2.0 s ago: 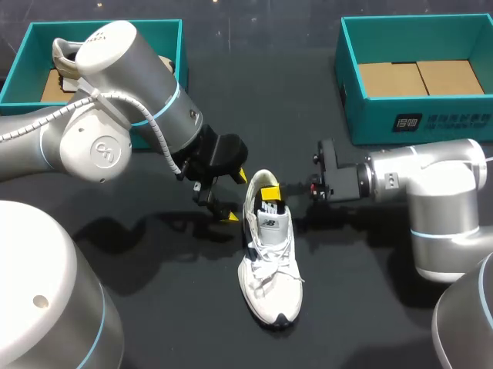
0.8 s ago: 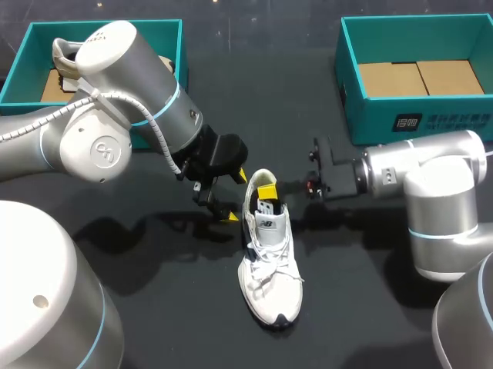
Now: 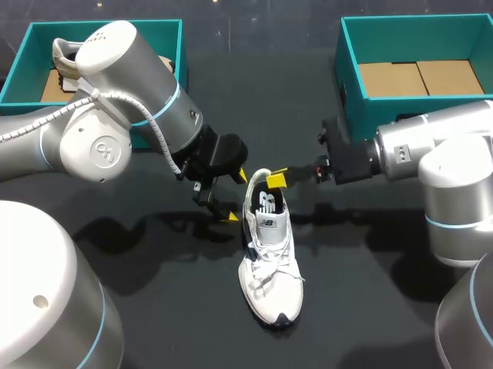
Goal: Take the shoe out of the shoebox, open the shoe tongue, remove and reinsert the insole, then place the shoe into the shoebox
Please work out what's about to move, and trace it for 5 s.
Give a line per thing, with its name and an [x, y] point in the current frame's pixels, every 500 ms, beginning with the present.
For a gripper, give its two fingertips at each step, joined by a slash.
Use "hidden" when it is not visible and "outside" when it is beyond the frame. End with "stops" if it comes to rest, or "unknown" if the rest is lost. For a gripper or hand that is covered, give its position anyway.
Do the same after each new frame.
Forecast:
robot's left gripper: [241, 186]/[234, 220] [243, 180]/[233, 214] [213, 153]/[197, 187] [177, 123]/[156, 158] [175, 122]/[152, 156] [154, 108]/[124, 138] [154, 106]/[123, 136] [145, 106]/[113, 135] stops
robot's right gripper: [267, 183]/[269, 180] [284, 180]/[289, 178] [315, 166]/[320, 167] [334, 151]/[334, 151] [332, 155]/[332, 155] [321, 158]/[321, 158] [311, 158]/[311, 158] [286, 177]/[286, 177] [280, 178]/[280, 178] [272, 184]/[272, 184] [268, 197]/[268, 197]

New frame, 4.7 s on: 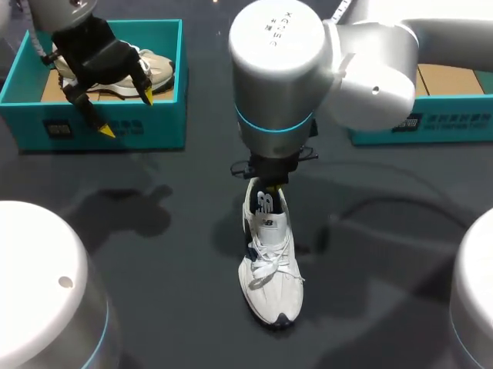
robot's right gripper: [272, 188]/[272, 188] [266, 197]/[266, 197] [273, 202]/[273, 202] [270, 217]/[270, 217] [264, 202]/[264, 202] [263, 205]/[263, 205] [272, 203]/[272, 203] [272, 215]/[272, 215] [263, 207]/[263, 207] [266, 204]/[266, 204] [262, 215]/[262, 215]

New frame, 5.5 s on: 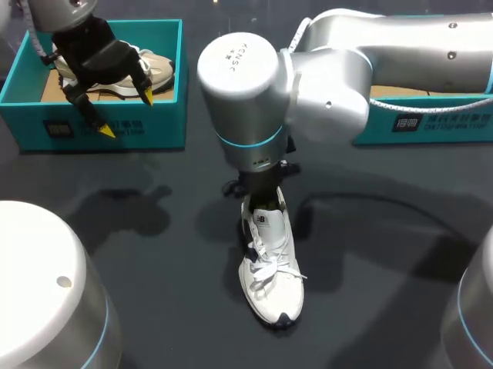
robot's right gripper: [265, 207]/[265, 207] [268, 207]/[268, 207] [264, 211]/[265, 211] [256, 216]/[272, 213] [248, 218]/[281, 212] [248, 218]/[283, 212] [247, 219]/[285, 212] [248, 219]/[285, 213] [245, 219]/[287, 212] [248, 219]/[286, 213] [248, 228]/[287, 223]

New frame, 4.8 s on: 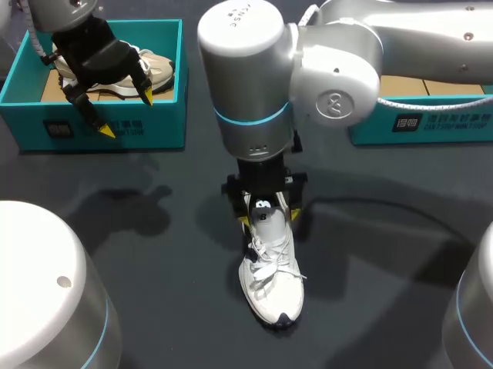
robot's right gripper: [249, 223]/[287, 217] [247, 240]/[283, 237] [258, 241]/[275, 239] [261, 232]/[276, 230] [265, 229]/[278, 227] [264, 220]/[274, 217] [250, 203]/[270, 190] [250, 198]/[270, 163] [256, 194]/[254, 155] [255, 188]/[248, 152] [259, 195]/[255, 159]

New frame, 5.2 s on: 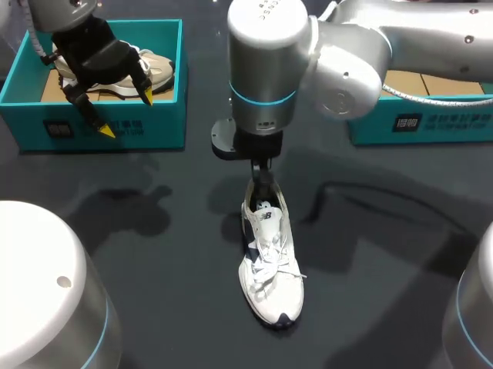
white sneaker: [270, 251] [270, 251] [270, 251] [281, 236] [292, 221] [302, 206] [311, 193] [333, 153] [389, 101] [434, 77] [449, 64]
robot's right gripper: [260, 198]/[257, 162] [263, 201]/[261, 168] [265, 204]/[264, 176] [263, 194]/[263, 185] [266, 183]/[266, 179] [291, 140]/[291, 135] [296, 132]/[296, 127] [317, 103]/[317, 98] [369, 56]/[369, 51] [412, 33]/[412, 29] [427, 23]/[426, 19]

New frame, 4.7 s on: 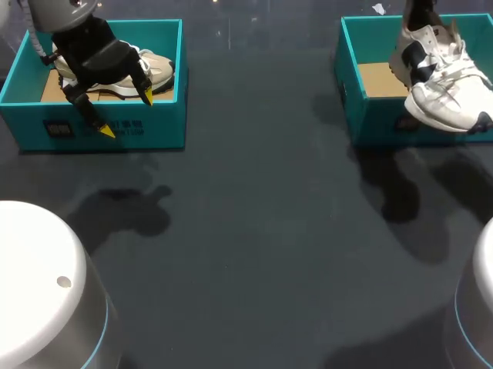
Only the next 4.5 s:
white sneaker: [442, 74] [456, 55] [469, 37] [480, 32] [482, 39] [465, 33] [450, 28] [439, 28] [439, 30] [440, 43]
robot's right gripper: [413, 34]/[412, 30] [445, 8]/[444, 4] outside outside outside outside outside outside outside outside

